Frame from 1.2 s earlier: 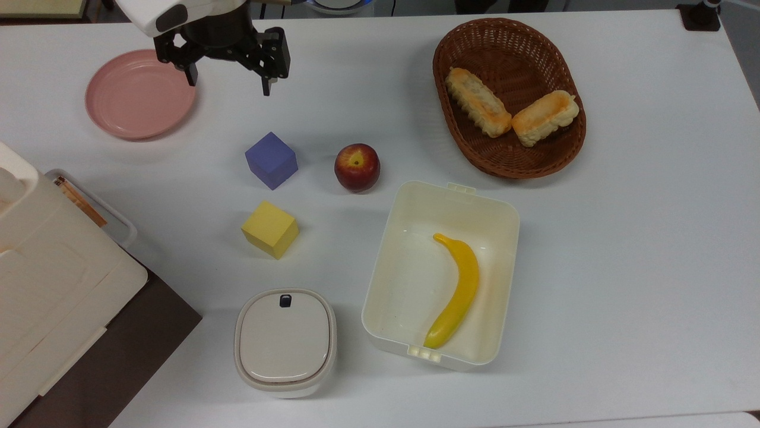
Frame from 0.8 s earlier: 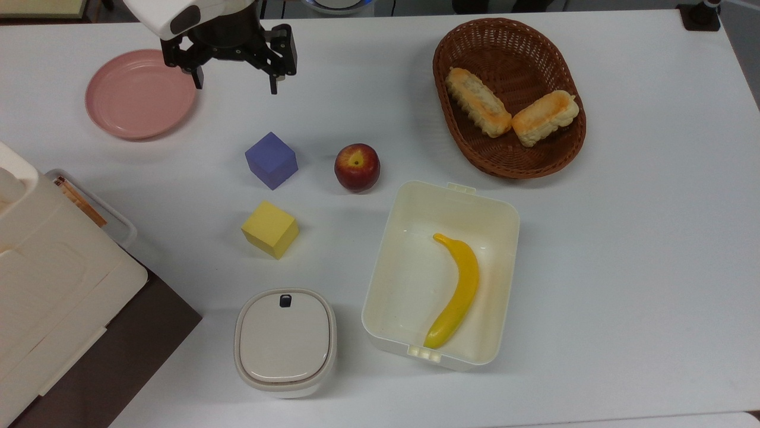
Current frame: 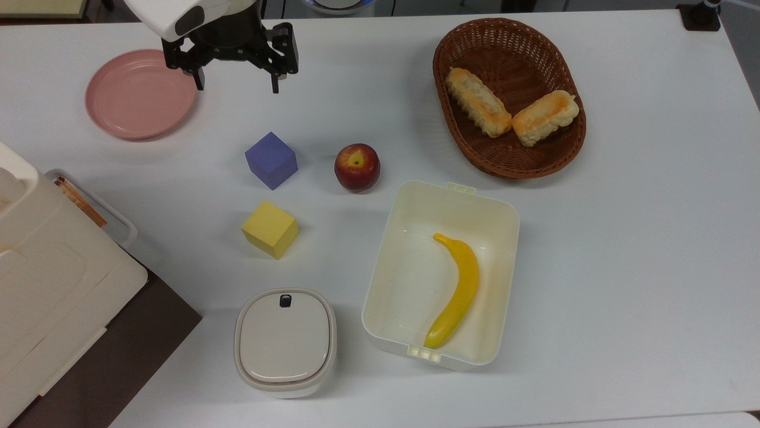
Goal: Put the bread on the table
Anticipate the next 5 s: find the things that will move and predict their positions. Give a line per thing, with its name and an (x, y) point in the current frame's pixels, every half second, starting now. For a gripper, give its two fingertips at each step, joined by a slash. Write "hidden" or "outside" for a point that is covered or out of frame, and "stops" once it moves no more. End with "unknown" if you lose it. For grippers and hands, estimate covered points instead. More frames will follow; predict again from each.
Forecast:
short golden bread roll: (545, 118) (545, 118) (545, 118) (545, 118) (545, 118) (545, 118) (545, 118) (545, 118) (545, 119) (545, 120) (511, 95)
gripper: (207, 87)/(274, 90) (207, 88)/(274, 89) (208, 89)/(275, 89) (226, 87)/(292, 85) (317, 82)/(379, 68) (422, 88)/(474, 65) (497, 87)/(544, 68) (544, 97)/(594, 87) (551, 111)/(597, 105) (566, 113)/(573, 112) (538, 90)/(542, 90)

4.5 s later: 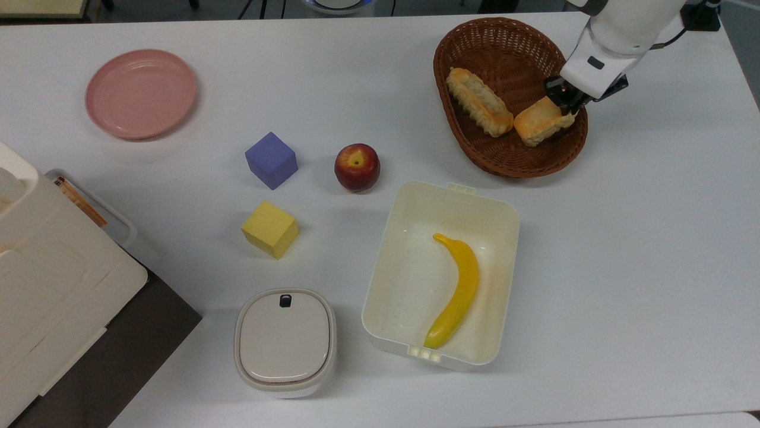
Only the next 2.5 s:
short golden bread roll: (545, 120) (511, 95) (409, 80) (341, 86) (325, 75) (328, 49)
purple cube: (271, 160) (271, 160) (271, 160) (258, 169) (245, 178) (245, 178)
gripper: (566, 113)/(573, 112) (538, 90)/(542, 90) (430, 62)/(434, 62) (321, 61)/(332, 60) (231, 52)/(294, 51) (200, 58)/(265, 59)

